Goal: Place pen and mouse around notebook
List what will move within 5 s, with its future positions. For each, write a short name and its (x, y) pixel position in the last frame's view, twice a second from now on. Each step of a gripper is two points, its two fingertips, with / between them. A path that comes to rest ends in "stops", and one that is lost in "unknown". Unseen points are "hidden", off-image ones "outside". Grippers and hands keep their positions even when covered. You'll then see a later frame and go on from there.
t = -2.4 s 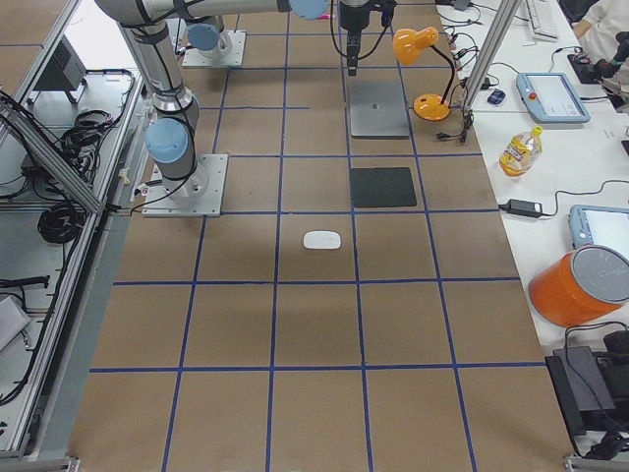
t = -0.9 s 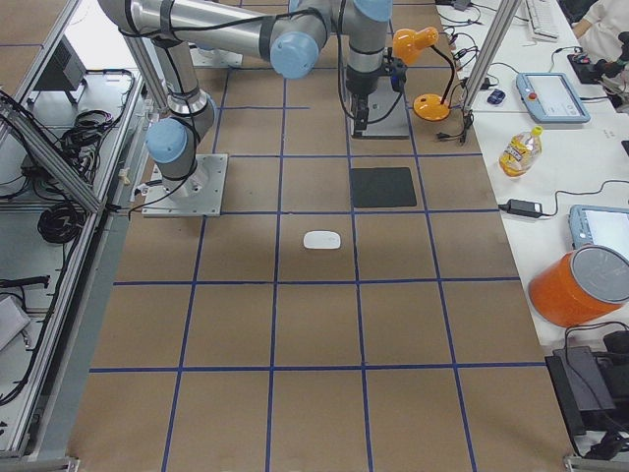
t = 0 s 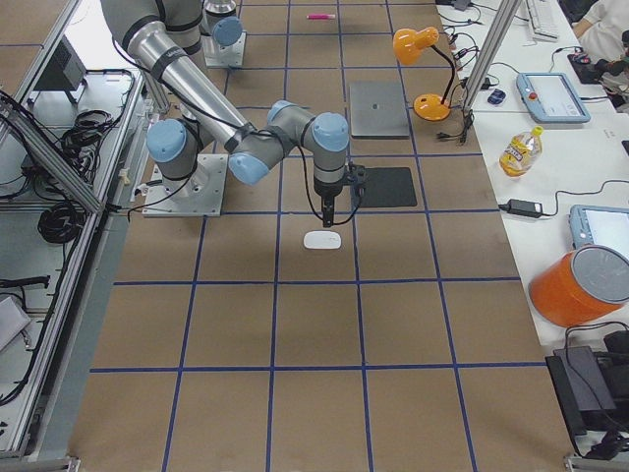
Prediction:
white computer mouse: (321, 240) (321, 240) (321, 240) (322, 240) (322, 241) (330, 233) (349, 211) (368, 190) (383, 183) stops
pink pen: (320, 17) (320, 17) (320, 17) (320, 17) (320, 17) (323, 16) (329, 16) (336, 15) (339, 33) (335, 57) (330, 83)
right gripper: (327, 227)/(327, 214) (325, 237)/(325, 223) (323, 247)/(323, 231) (322, 254)/(322, 237) (322, 253)/(322, 236) (330, 243)/(330, 228) (350, 221)/(350, 207) (369, 199)/(369, 185) (386, 192)/(385, 178) stops
left gripper: outside outside outside (325, 19)/(325, 13) (325, 19)/(325, 14) (326, 18)/(327, 15) (332, 15)/(333, 15) (337, 13)/(340, 16) (340, 30)/(343, 33) (335, 54)/(340, 57) (330, 80)/(335, 82)

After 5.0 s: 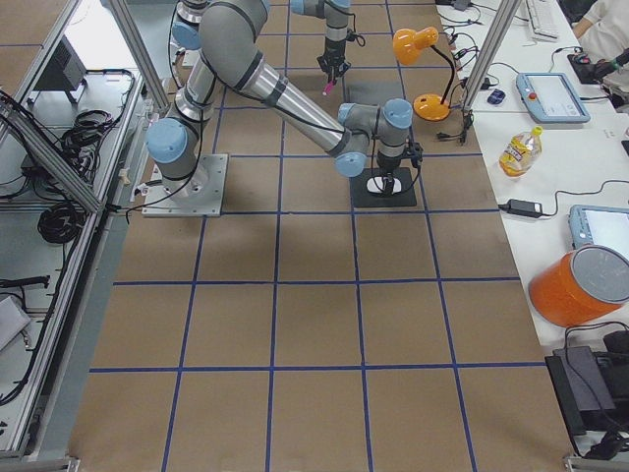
pink pen: (330, 85) (327, 98) (323, 109) stops
right gripper: (387, 195)/(387, 179) (376, 153)/(376, 140) (364, 113)/(364, 102) (352, 88)/(352, 80) (348, 87)/(348, 78) (344, 86)/(344, 77) stops
left gripper: (329, 82)/(335, 84) (324, 93)/(333, 95) (319, 102)/(331, 104) (320, 92)/(342, 97) outside outside outside outside outside outside outside

